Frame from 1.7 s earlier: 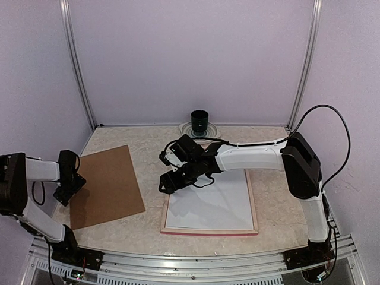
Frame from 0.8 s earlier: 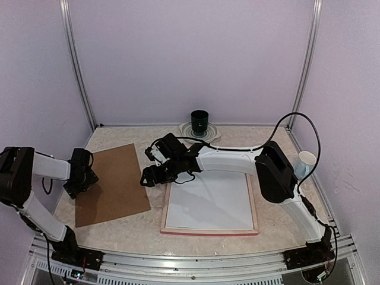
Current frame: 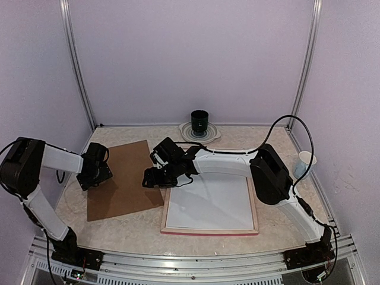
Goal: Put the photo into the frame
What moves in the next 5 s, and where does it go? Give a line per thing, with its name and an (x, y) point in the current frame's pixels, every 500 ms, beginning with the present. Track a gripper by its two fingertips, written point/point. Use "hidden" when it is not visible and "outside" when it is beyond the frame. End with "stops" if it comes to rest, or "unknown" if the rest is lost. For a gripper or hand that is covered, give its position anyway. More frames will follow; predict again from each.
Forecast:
robot's right gripper: (144, 186)/(159, 186) (143, 182)/(162, 184) (141, 183)/(159, 186) (140, 186)/(157, 188) (131, 177)/(147, 180) (140, 177)/(158, 178) (142, 182)/(161, 182) (139, 182)/(156, 183) (134, 180)/(151, 182) (135, 168)/(154, 169) (145, 181)/(164, 180)

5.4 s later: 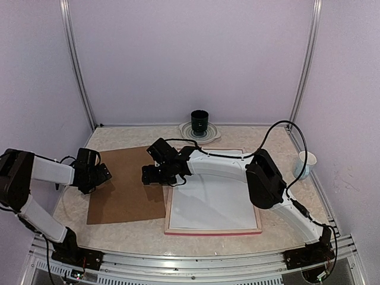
brown backing board: (126, 184) (127, 184) (126, 184) (125, 184) (124, 184) (131, 186) (141, 189) (147, 191) (153, 192) stops
robot's left gripper: (90, 185)/(107, 173) (92, 184)/(110, 173) (92, 184)/(109, 173) (90, 185)/(107, 174) (90, 186)/(107, 175) (95, 186)/(112, 175) (106, 185)/(125, 177) (112, 184)/(130, 176) (117, 186)/(135, 177) (117, 187)/(135, 178) (117, 189)/(135, 180)
robot's right gripper: (143, 180)/(162, 180) (145, 178)/(164, 180) (142, 176)/(161, 179) (141, 179)/(159, 182) (140, 177)/(158, 180) (142, 178)/(162, 180) (156, 187)/(176, 189) (163, 188)/(183, 191) (164, 185)/(183, 189) (174, 187)/(193, 190) (180, 192)/(198, 195)

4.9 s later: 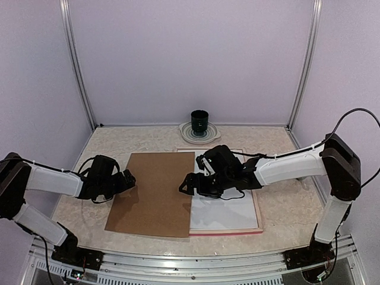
brown backing board: (156, 193) (157, 192) (158, 192) (159, 191) (162, 188) (165, 182) (169, 178) (171, 173) (172, 169) (172, 167) (171, 166)
robot's left gripper: (117, 189)/(135, 180) (119, 190)/(137, 181) (120, 191)/(138, 182) (122, 192)/(140, 184) (123, 192)/(142, 184) (133, 192)/(151, 183) (141, 189)/(158, 180) (148, 186)/(165, 176) (150, 185)/(168, 175) stops
robot's right gripper: (180, 190)/(199, 193) (177, 194)/(195, 198) (176, 195)/(194, 199) (176, 196)/(193, 201) (174, 186)/(190, 191) (167, 175)/(181, 180) (166, 172)/(181, 176) (162, 162)/(176, 167) (163, 158)/(178, 164) (161, 153)/(176, 160) (158, 149)/(173, 157)

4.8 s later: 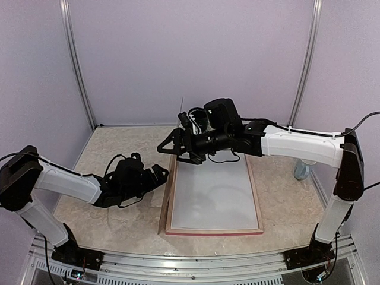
brown backing board: (170, 166) (173, 166) (172, 176) (174, 175) (178, 171) (180, 168) (181, 167) (178, 172) (173, 182) (170, 188) (170, 190)
wooden picture frame with white photo sheet: (213, 189) (224, 187) (243, 186) stops
robot's left gripper: (151, 184)/(169, 173) (157, 190)/(175, 180) (162, 196)/(180, 189) (156, 186)/(174, 178) (153, 175)/(169, 165) (154, 171)/(167, 158) (154, 168)/(164, 152) (152, 165)/(162, 149) (151, 172)/(160, 155) (141, 185)/(150, 171) (142, 188)/(145, 183)
robot's right gripper: (158, 149)/(173, 157) (154, 142)/(168, 149) (147, 142)/(160, 147) (160, 158)/(173, 162) (173, 159)/(186, 164) (178, 161)/(190, 165) (178, 161)/(190, 166) (179, 163)/(191, 168) (180, 165)/(191, 170) (180, 166)/(192, 171) (181, 169)/(193, 173)

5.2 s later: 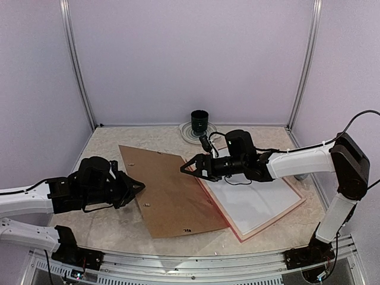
brown backing board: (170, 191) (167, 188) (165, 182) (163, 178) (162, 175) (160, 172) (155, 169) (145, 161) (132, 154) (128, 145) (137, 139)
wooden picture frame with white photo sheet: (245, 186) (245, 186) (245, 186) (245, 186) (245, 186) (244, 186) (241, 187) (229, 188) (218, 187) (212, 187) (209, 186)
robot's left gripper: (142, 188)/(144, 185) (139, 185)/(139, 184) (138, 177)/(138, 177) (137, 173)/(137, 172) (134, 171)/(135, 171) (134, 168)/(134, 168) (128, 164)/(129, 164) (123, 161)/(123, 161) (109, 153)/(110, 153) (96, 141)/(97, 141) (104, 137)/(105, 136)
robot's right gripper: (181, 170)/(193, 174) (187, 169)/(200, 172) (228, 149)/(244, 156) (258, 154)/(275, 162) (262, 161)/(279, 169) (265, 164)/(283, 171) (263, 166)/(280, 174) (255, 172)/(271, 181) (243, 177)/(260, 185) (235, 182)/(252, 189) (233, 175)/(251, 182)

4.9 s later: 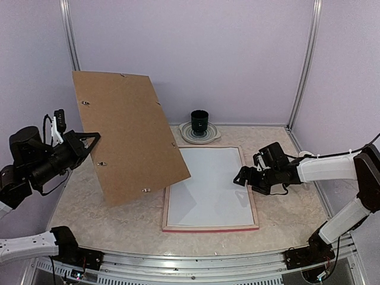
brown backing board: (128, 136) (160, 146) (176, 155) (188, 154) (197, 157) (204, 166) (208, 173) stops
robot's left gripper: (99, 136)/(99, 135) (127, 143)/(128, 143) (144, 151)/(144, 151) (151, 150)/(151, 150) (161, 156)/(161, 155) (168, 164)/(168, 163) (173, 172)/(173, 171) stops
robot's right gripper: (234, 181)/(252, 188) (234, 155)/(253, 164) (239, 134)/(256, 145) (240, 133)/(258, 142) (242, 161)/(258, 164) (242, 155)/(250, 158) (240, 161)/(243, 166) (241, 166)/(240, 171) stops

